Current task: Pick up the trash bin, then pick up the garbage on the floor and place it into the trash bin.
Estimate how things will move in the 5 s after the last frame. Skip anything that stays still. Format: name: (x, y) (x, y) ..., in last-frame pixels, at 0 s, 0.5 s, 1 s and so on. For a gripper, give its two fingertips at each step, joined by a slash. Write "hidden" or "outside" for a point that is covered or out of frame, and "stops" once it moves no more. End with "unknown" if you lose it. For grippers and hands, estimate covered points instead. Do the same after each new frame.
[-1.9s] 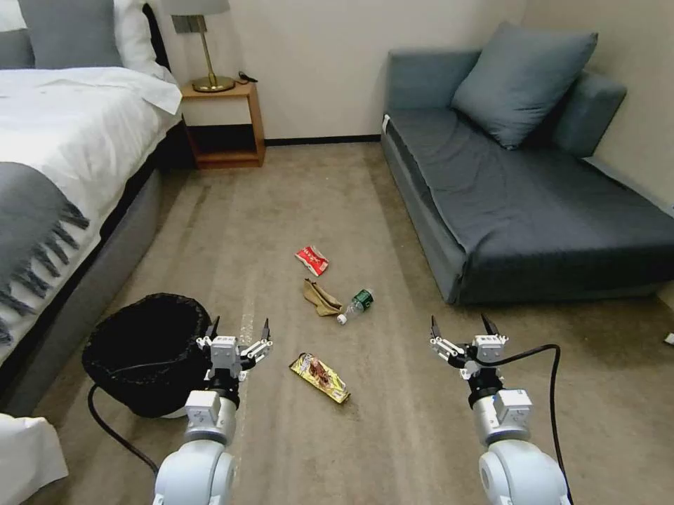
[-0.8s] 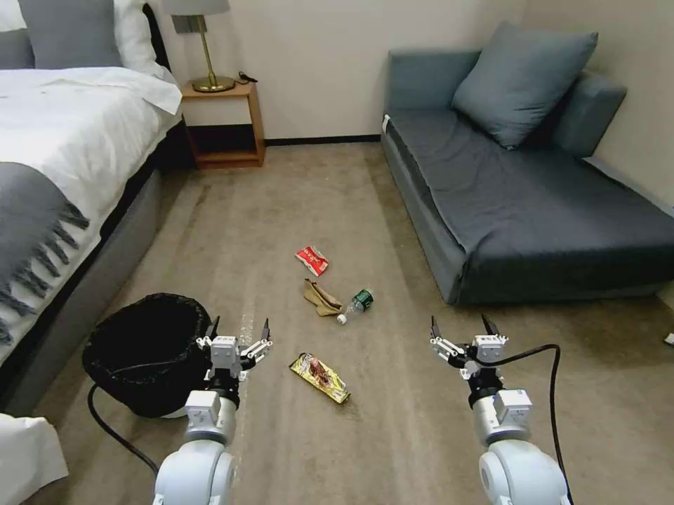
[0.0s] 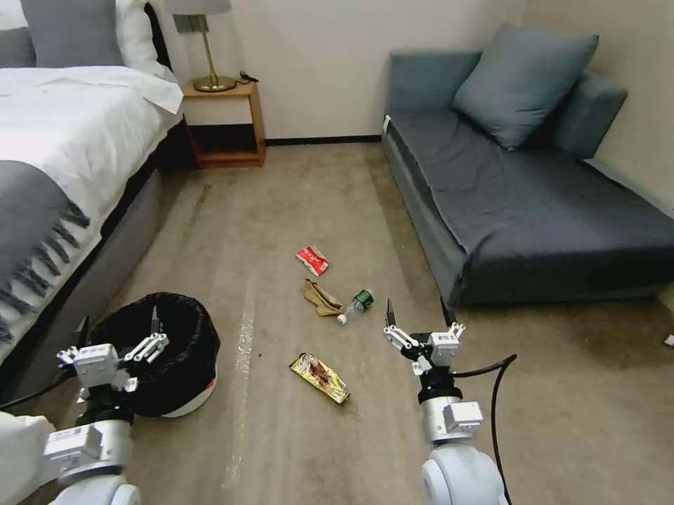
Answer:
yellow snack wrapper: (320, 378) (320, 378) (320, 378) (320, 378) (320, 378) (320, 378) (320, 378) (320, 378) (320, 378) (320, 378) (318, 404)
plastic bottle with green label: (356, 306) (356, 306) (356, 306) (356, 306) (356, 306) (356, 306) (356, 306) (356, 306) (356, 306) (356, 306) (357, 324)
crumpled brown paper bag: (321, 299) (321, 299) (321, 299) (321, 299) (321, 299) (321, 299) (321, 299) (321, 299) (321, 299) (321, 299) (319, 316)
robot's left gripper: (90, 320)/(157, 310) (93, 319)/(159, 309) (81, 314)/(145, 310) (61, 303)/(117, 308) (51, 328)/(100, 327) (83, 335)/(126, 328) (88, 343)/(122, 337) (107, 345)/(117, 343) (110, 334)/(113, 333) (117, 323)/(120, 323) (112, 319)/(115, 319)
robot's right gripper: (441, 300)/(390, 302) (449, 301)/(398, 305) (462, 301)/(414, 311) (468, 305)/(420, 313) (476, 304)/(427, 312) (476, 302)/(426, 309) (474, 304)/(424, 311) (472, 304)/(423, 311) (468, 306)/(419, 314) (447, 316)/(401, 328) (439, 325)/(395, 338)

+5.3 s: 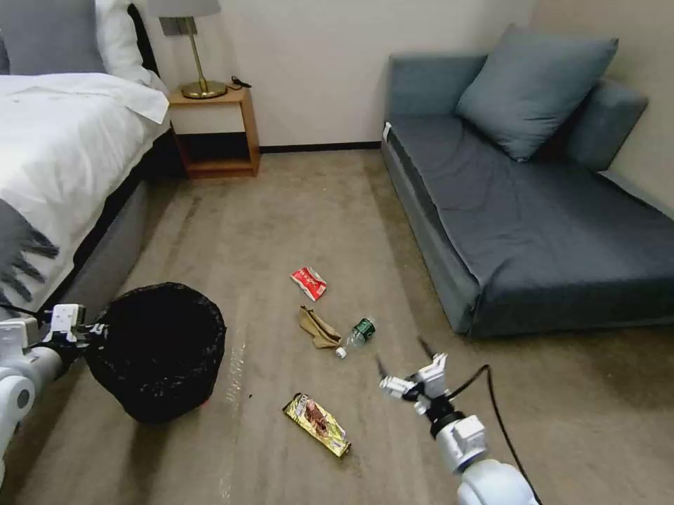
trash bin with black liner: (156, 351) (152, 360) (147, 377) (152, 392) (154, 390) (156, 392) (161, 395) (165, 398) (169, 398) (166, 393) (162, 388)
yellow snack wrapper: (317, 424) (318, 419) (318, 419) (318, 418) (318, 409) (292, 361) (209, 314) (140, 332) (162, 363) (171, 392) (167, 388)
plastic bottle with green label: (357, 337) (358, 335) (358, 335) (358, 335) (358, 335) (358, 335) (358, 335) (358, 335) (358, 335) (358, 335) (359, 353)
crumpled brown paper bag: (318, 329) (320, 326) (320, 326) (320, 326) (320, 326) (320, 326) (320, 326) (320, 326) (320, 326) (320, 326) (318, 343)
robot's left gripper: (111, 320)/(114, 320) (110, 324)/(113, 324) (102, 344)/(105, 344) (105, 354)/(109, 354) (108, 354)/(111, 354) (108, 354)/(111, 354) (110, 358)/(113, 358) (121, 360)/(124, 360) (124, 360)/(127, 360) (118, 356)/(121, 356) (114, 351)/(117, 351)
robot's right gripper: (416, 342)/(375, 360) (351, 404)/(323, 435) (338, 408)/(312, 439) (332, 414)/(314, 436) (332, 422)/(328, 428) (319, 372)/(319, 372) (214, 338)/(214, 338) (157, 355)/(155, 357) (197, 348)/(168, 371) (306, 310)/(267, 340) (330, 330)/(292, 359)

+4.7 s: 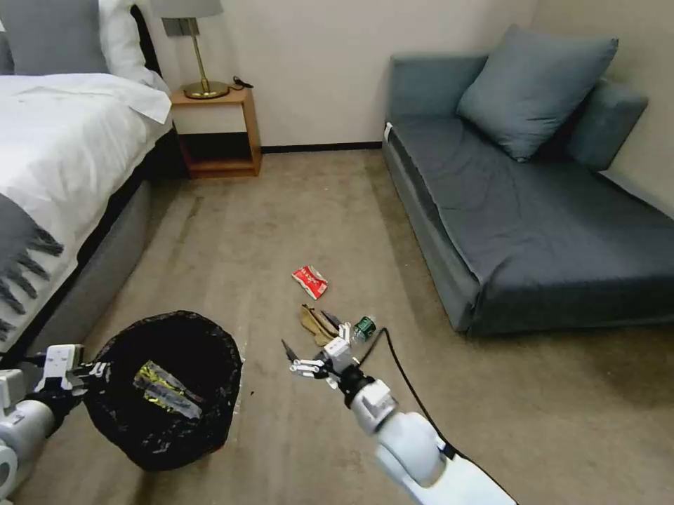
trash bin with black liner: (163, 390) (161, 387) (159, 384) (156, 390) (153, 397) (150, 398) (152, 398) (156, 399) (161, 400) (159, 397) (151, 391)
yellow snack wrapper: (168, 390) (166, 387) (165, 384) (163, 391) (159, 399) (156, 399) (158, 399) (163, 400) (168, 401) (162, 403) (149, 404)
plastic bottle with green label: (358, 335) (360, 365) (362, 415) (363, 437) (363, 434) (363, 431) (344, 419) (260, 390) (175, 361) (153, 359) (172, 375)
crumpled brown paper bag: (320, 326) (317, 354) (317, 400) (318, 421) (317, 419) stops
red and white wrapper: (310, 282) (308, 302) (307, 336) (306, 351) stops
robot's left gripper: (116, 353)/(119, 353) (113, 351)/(116, 350) (108, 351)/(111, 351) (110, 356)/(113, 355) (104, 362)/(108, 362) (100, 365)/(103, 364) (101, 364)/(104, 363) (111, 367)/(114, 366) (119, 365)/(122, 365) (117, 362)/(121, 361) (106, 361)/(109, 360)
robot's right gripper: (325, 315)/(287, 344) (331, 332)/(294, 361) (331, 342)/(298, 374) (368, 376)/(367, 419) (363, 395)/(378, 434) (365, 415)/(376, 436) (368, 396)/(371, 406) (284, 334)/(279, 345) (178, 335)/(171, 347) (171, 344)/(153, 380) (235, 322)/(204, 371)

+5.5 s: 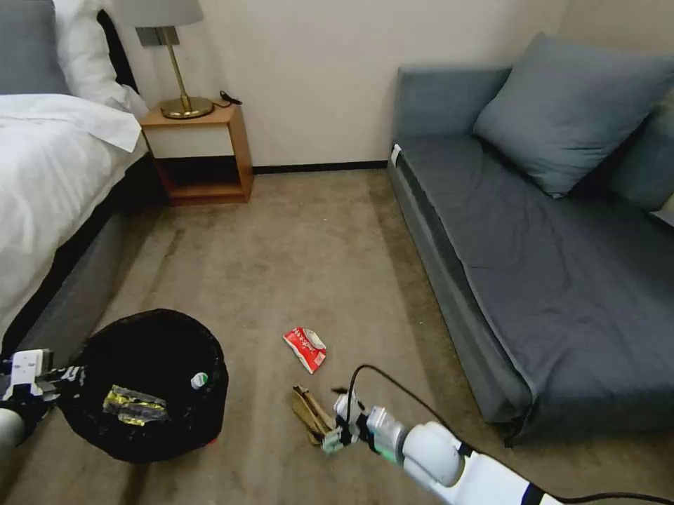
trash bin with black liner: (143, 385) (145, 389) (146, 390) (150, 390) (152, 392) (154, 394) (155, 394) (151, 391) (146, 386) (143, 382) (137, 385)
crumpled brown paper bag: (315, 417) (314, 416) (314, 412) (291, 355) (229, 325) (161, 349) (168, 394) (159, 404) (154, 400) stops
red and white wrapper: (306, 349) (306, 349) (306, 349) (306, 349) (306, 349) (306, 349) (306, 349) (306, 349) (303, 370) (301, 407) (302, 413)
robot's left gripper: (91, 357)/(94, 357) (92, 362)/(95, 361) (94, 362)/(98, 361) (94, 361)/(97, 360) (105, 363)/(108, 362) (104, 365)/(108, 365) (105, 363)/(108, 362) (97, 362)/(100, 361) (92, 357)/(95, 357) (90, 357)/(93, 356) (76, 362)/(80, 361)
robot's right gripper: (333, 390)/(311, 429) (334, 421)/(316, 453) (328, 426)/(322, 437) (323, 382)/(323, 383) (234, 341)/(234, 342) (166, 369)/(164, 371) (184, 359)/(158, 390) (275, 334)/(239, 373) (301, 345)/(268, 383) (310, 365)/(280, 401) (314, 391)/(285, 419)

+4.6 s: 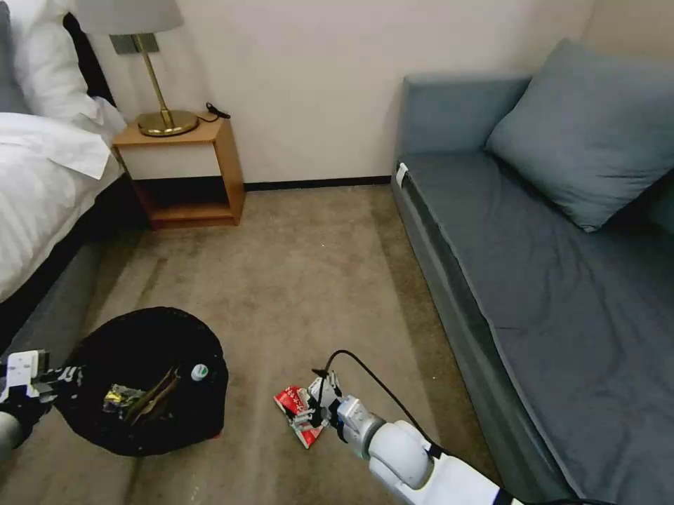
trash bin with black liner: (142, 381) (135, 386) (130, 390) (130, 389) (142, 393) (153, 395) (146, 389) (140, 383) (137, 385) (128, 395) (125, 399)
yellow snack wrapper: (134, 403) (127, 408) (121, 411) (122, 410) (134, 412) (145, 415) (140, 410) (134, 405) (138, 402) (134, 411) (130, 414)
plastic bottle with green label: (192, 384) (183, 392) (176, 398) (177, 397) (187, 400) (196, 403) (189, 398) (181, 392) (176, 389) (168, 395) (162, 395)
crumpled brown paper bag: (153, 397) (150, 400) (149, 403) (149, 401) (160, 407) (169, 411) (165, 405) (162, 399) (162, 398) (155, 406) (150, 409)
red and white wrapper: (301, 415) (302, 412) (302, 408) (300, 397) (241, 367) (178, 344) (160, 370) (142, 396) (141, 401) (136, 410) (132, 414)
robot's left gripper: (87, 357)/(90, 357) (75, 362)/(78, 362) (73, 363)/(77, 362) (75, 362)/(78, 362) (87, 363)/(90, 362) (101, 368)/(104, 367) (100, 366)/(104, 365) (83, 366)/(86, 366) (79, 376)/(82, 374) (76, 381)/(92, 372) (10, 373)/(65, 355)
robot's right gripper: (314, 373)/(285, 407) (314, 391)/(286, 419) (314, 405)/(300, 418) (309, 403)/(309, 403) (308, 345)/(308, 345) (184, 343)/(184, 344) (175, 352)/(160, 365) (248, 313)/(207, 343) (385, 293)/(337, 314) (457, 310)/(406, 319) (493, 314)/(442, 314)

